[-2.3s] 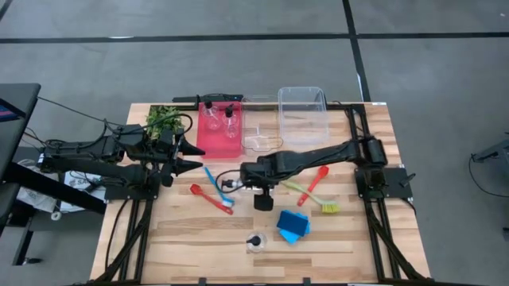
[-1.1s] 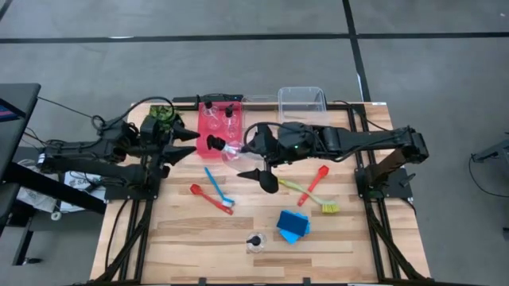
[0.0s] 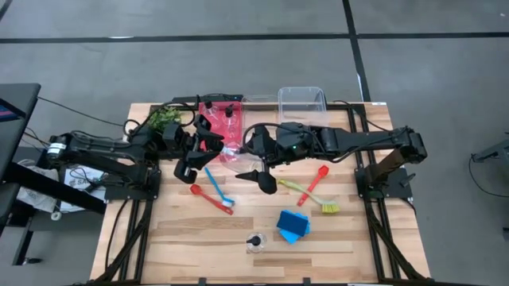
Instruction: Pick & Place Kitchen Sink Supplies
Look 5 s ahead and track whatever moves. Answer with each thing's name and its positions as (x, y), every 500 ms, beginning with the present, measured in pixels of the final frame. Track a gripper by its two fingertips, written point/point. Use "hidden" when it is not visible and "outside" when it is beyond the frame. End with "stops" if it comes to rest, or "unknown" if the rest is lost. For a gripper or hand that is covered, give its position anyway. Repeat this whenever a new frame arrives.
robot's right gripper: (246, 171)/(244, 148) (246, 171)/(244, 148) (246, 171)/(244, 148) (246, 171)/(244, 148) (246, 171)/(244, 149) (246, 172)/(245, 147) (250, 174)/(249, 147) (255, 171)/(253, 144) (256, 171)/(253, 144) (256, 172)/(253, 144) (257, 176)/(253, 148)

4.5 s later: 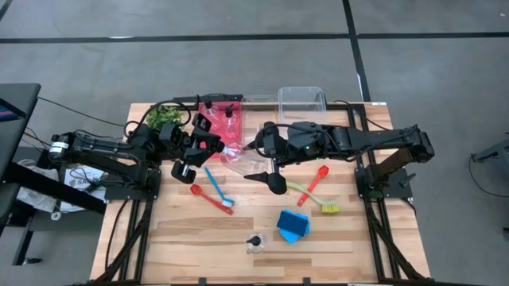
clear soap dispenser with black pump: (239, 157) (239, 158) (243, 155) (242, 155) (241, 154) (240, 155) (240, 156) (234, 148) (216, 124) (213, 130) (208, 136)
robot's left gripper: (220, 138)/(217, 148) (219, 138)/(216, 148) (218, 137)/(215, 147) (218, 137)/(215, 147) (217, 136)/(214, 147) (217, 136)/(214, 147) (217, 136)/(214, 147) (212, 131)/(209, 142) (199, 112)/(201, 121) (200, 117)/(203, 124) (197, 122)/(200, 127)
robot's right gripper: (256, 172)/(253, 144) (257, 176)/(253, 148) (266, 171)/(262, 141) (267, 172)/(263, 143) (265, 166)/(264, 137) (266, 170)/(264, 140) (275, 167)/(273, 136) (289, 153)/(289, 123) (288, 158)/(288, 130) (289, 163)/(289, 135) (291, 169)/(289, 140)

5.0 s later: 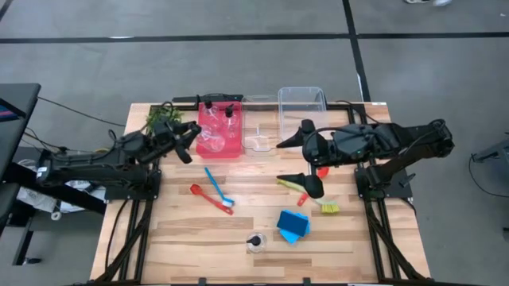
robot's left gripper: (197, 122)/(200, 127) (197, 120)/(202, 124) (204, 120)/(209, 124) (206, 119)/(210, 123) (206, 118)/(212, 123) (207, 120)/(213, 125) (209, 122)/(215, 127) (210, 123)/(216, 129) (211, 124)/(217, 131) stops

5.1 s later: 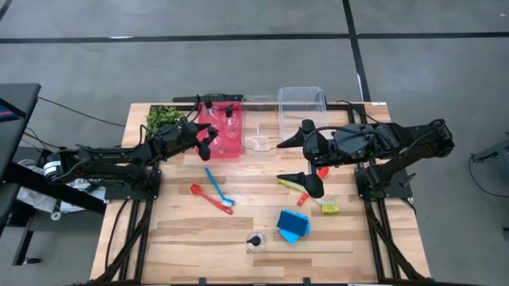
robot's left gripper: (212, 124)/(218, 133) (210, 123)/(217, 133) (213, 130)/(219, 141) (212, 130)/(218, 141) (209, 128)/(216, 139) (202, 126)/(211, 136) (199, 120)/(209, 130) (214, 151)/(212, 163) (226, 159)/(226, 159) (231, 160)/(231, 160) (229, 153)/(230, 153)
robot's right gripper: (291, 169)/(289, 141) (291, 169)/(289, 141) (291, 169)/(289, 141) (291, 169)/(289, 141) (290, 171)/(289, 143) (290, 171)/(289, 143) (290, 171)/(289, 143) (289, 172)/(287, 144) (278, 180)/(278, 154) stops

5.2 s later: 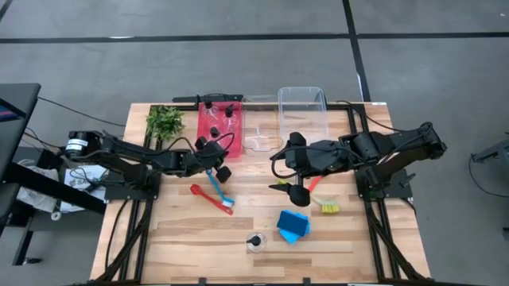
robot's left gripper: (229, 152)/(229, 152) (225, 149)/(225, 149) (222, 146)/(222, 146) (218, 146)/(218, 146) (216, 144)/(216, 144) (214, 141)/(214, 142) (217, 162)/(217, 162) (218, 171)/(218, 175) (225, 185)/(224, 191) (227, 183)/(227, 189) (228, 181)/(227, 187)
robot's right gripper: (279, 180)/(279, 154) (279, 180)/(279, 154) (280, 181)/(279, 154) (280, 180)/(279, 154) (280, 180)/(280, 154) (280, 181)/(280, 155) (284, 194)/(282, 168) (305, 192)/(298, 164) (333, 187)/(324, 161) (353, 178)/(344, 154) (351, 192)/(339, 169)

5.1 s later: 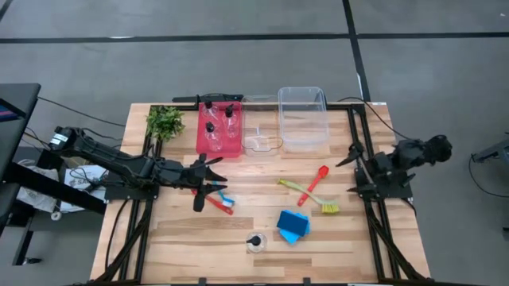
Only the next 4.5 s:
robot's left gripper: (228, 181)/(227, 186) (228, 180)/(228, 186) (228, 184)/(227, 189) (226, 189)/(226, 195) (220, 210)/(217, 217) (236, 209)/(233, 223) (243, 210)/(241, 223) (242, 220)/(237, 237) (250, 224)/(244, 241) (253, 228)/(247, 245)
robot's right gripper: (347, 191)/(336, 168) (335, 198)/(326, 175) (332, 200)/(323, 178) stops

